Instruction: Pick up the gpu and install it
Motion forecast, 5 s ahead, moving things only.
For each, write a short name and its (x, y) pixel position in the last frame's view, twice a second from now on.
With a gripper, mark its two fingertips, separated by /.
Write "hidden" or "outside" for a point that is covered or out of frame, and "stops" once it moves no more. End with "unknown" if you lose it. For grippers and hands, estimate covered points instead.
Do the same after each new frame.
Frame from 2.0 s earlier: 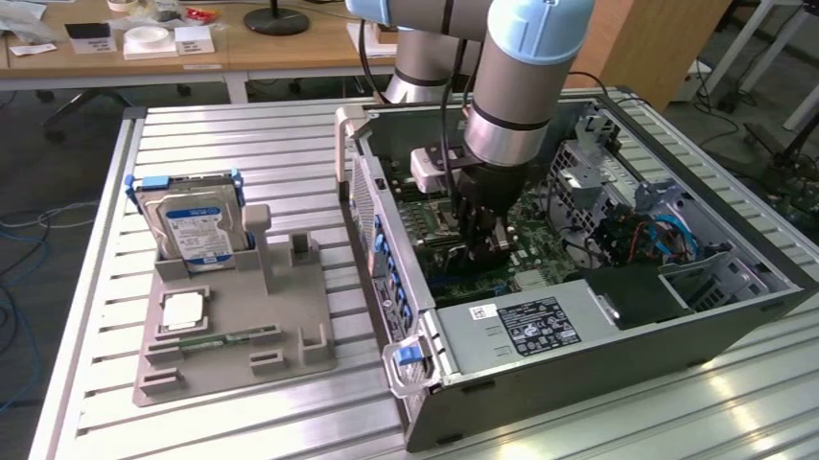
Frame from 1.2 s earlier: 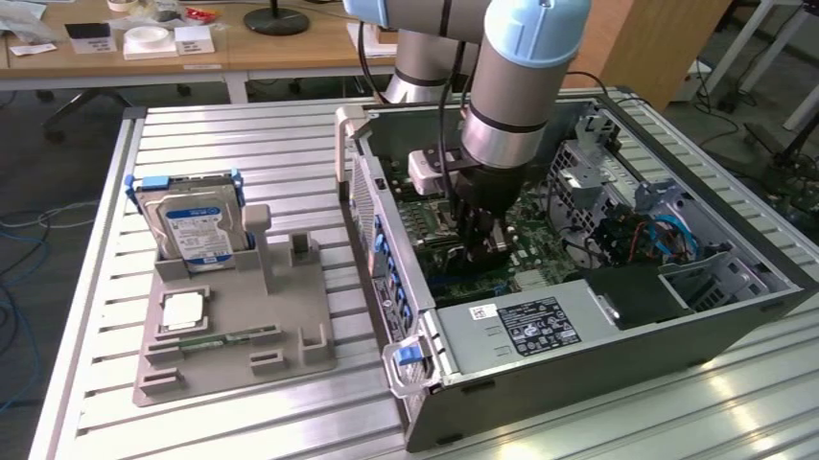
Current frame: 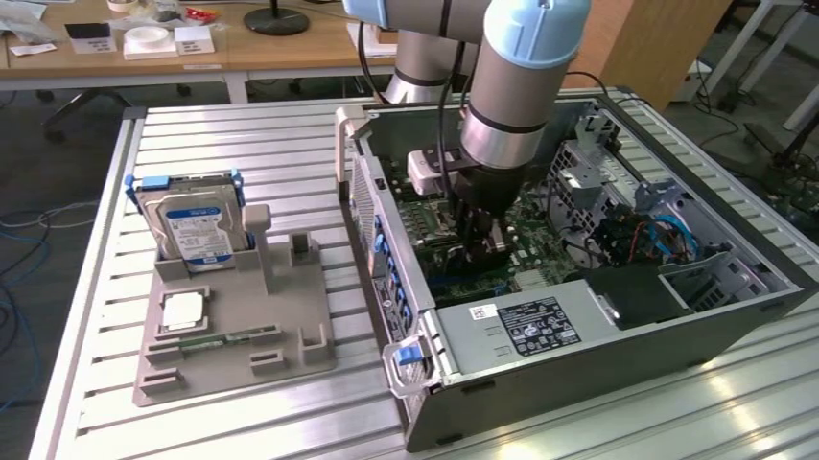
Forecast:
gripper: (460, 254)/(465, 264) (458, 249)/(468, 269) (457, 246)/(469, 271) (459, 240)/(471, 265) (461, 232)/(474, 257) (464, 223)/(476, 249) (465, 220)/(477, 245) (465, 220)/(478, 245) (467, 214)/(480, 239) stops

